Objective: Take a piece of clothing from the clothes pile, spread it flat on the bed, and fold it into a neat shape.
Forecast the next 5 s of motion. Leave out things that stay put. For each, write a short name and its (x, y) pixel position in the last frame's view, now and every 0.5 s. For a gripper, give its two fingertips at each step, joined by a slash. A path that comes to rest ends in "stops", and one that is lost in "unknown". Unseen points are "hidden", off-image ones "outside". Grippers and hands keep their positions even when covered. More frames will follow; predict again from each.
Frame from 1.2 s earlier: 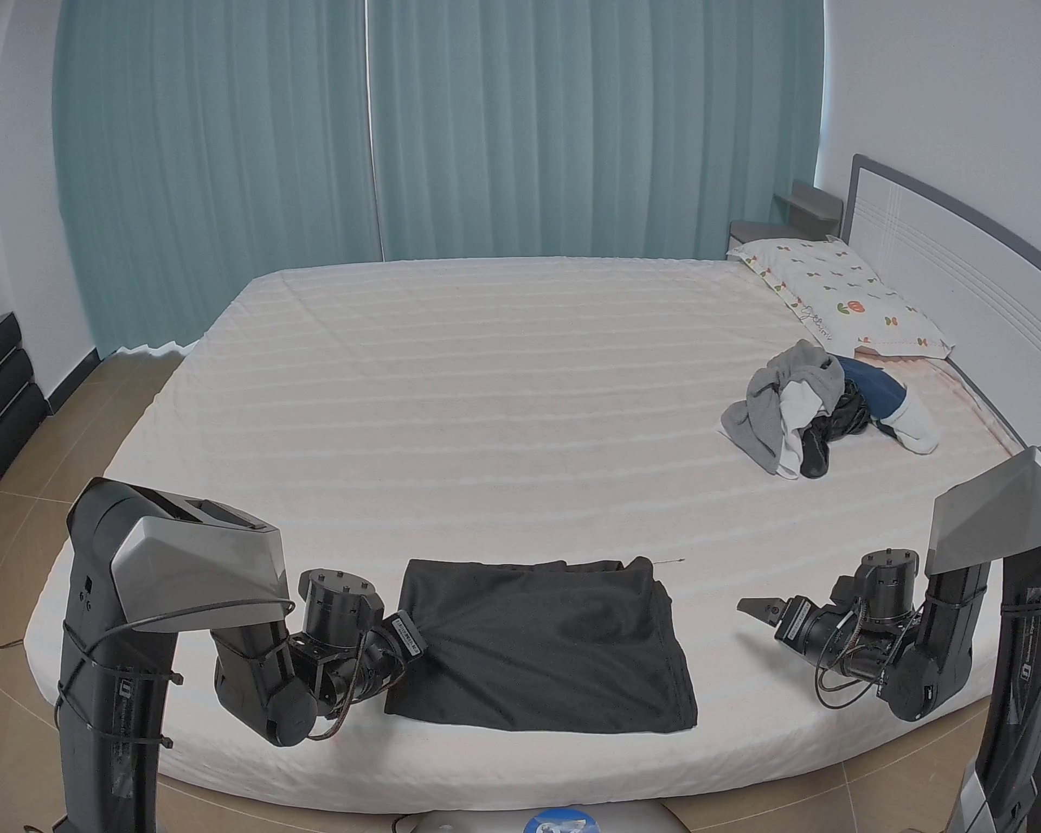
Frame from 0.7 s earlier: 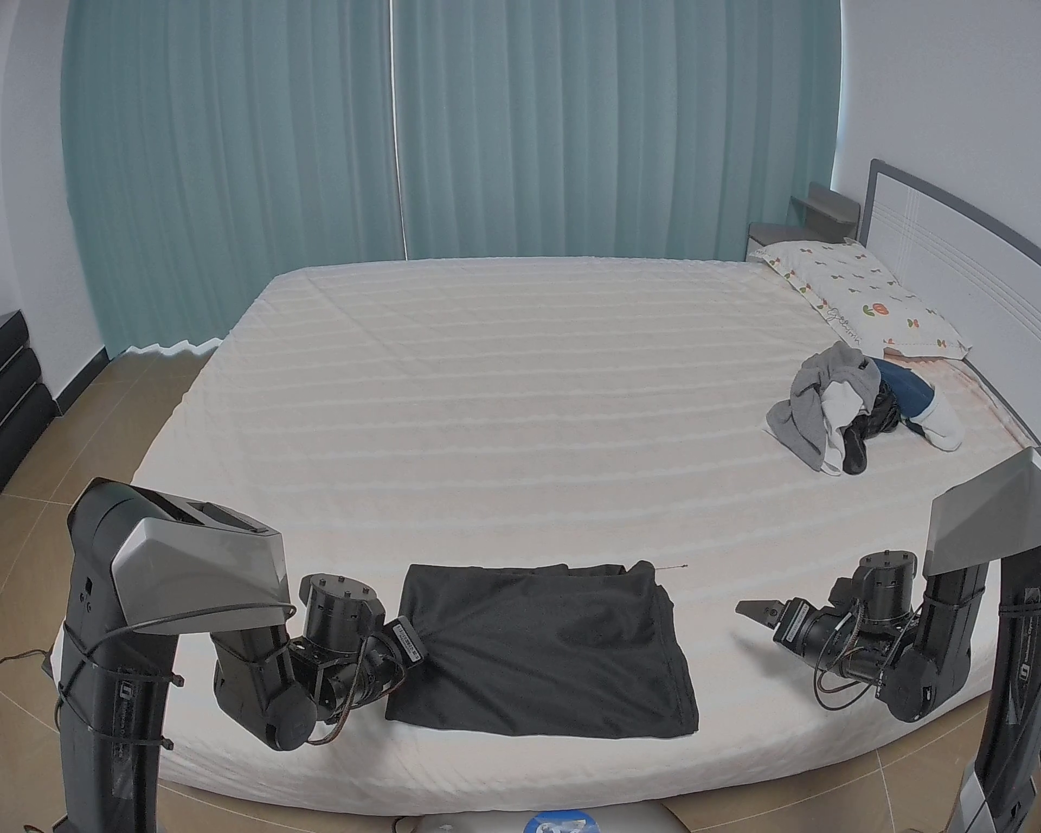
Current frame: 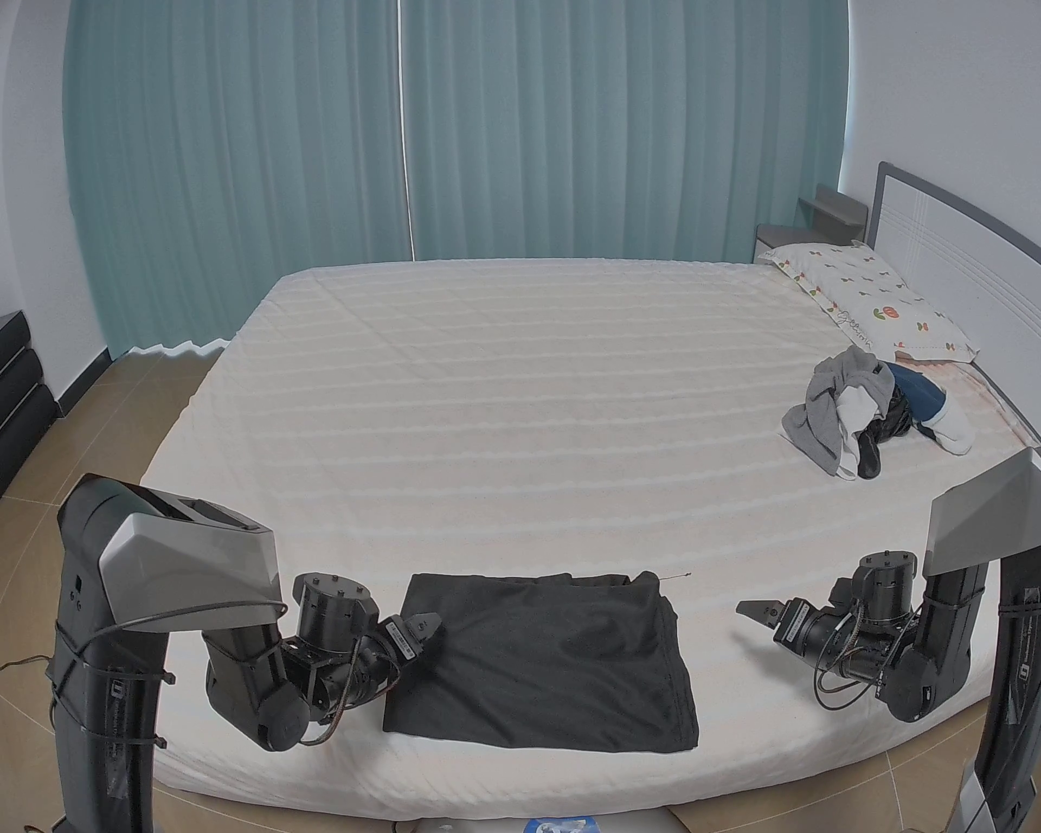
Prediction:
robot's left gripper: (377, 653)/(433, 617) (316, 592)/(369, 549) (205, 522)/(260, 474) (78, 563)/(138, 547) (9, 633)/(74, 660) outside/(26, 665) outside/(59, 687) (38, 685)/(107, 719) (52, 694)/(124, 734) stops
robot's right gripper: (743, 599)/(784, 630) (758, 567)/(802, 595) (794, 512)/(848, 523) (896, 539)/(952, 528) (932, 702)/(995, 650) (971, 697)/(1035, 646) (983, 687)/outside (996, 683)/outside (977, 701)/(1030, 665) (981, 699)/(1040, 645) (975, 702)/(1030, 664)

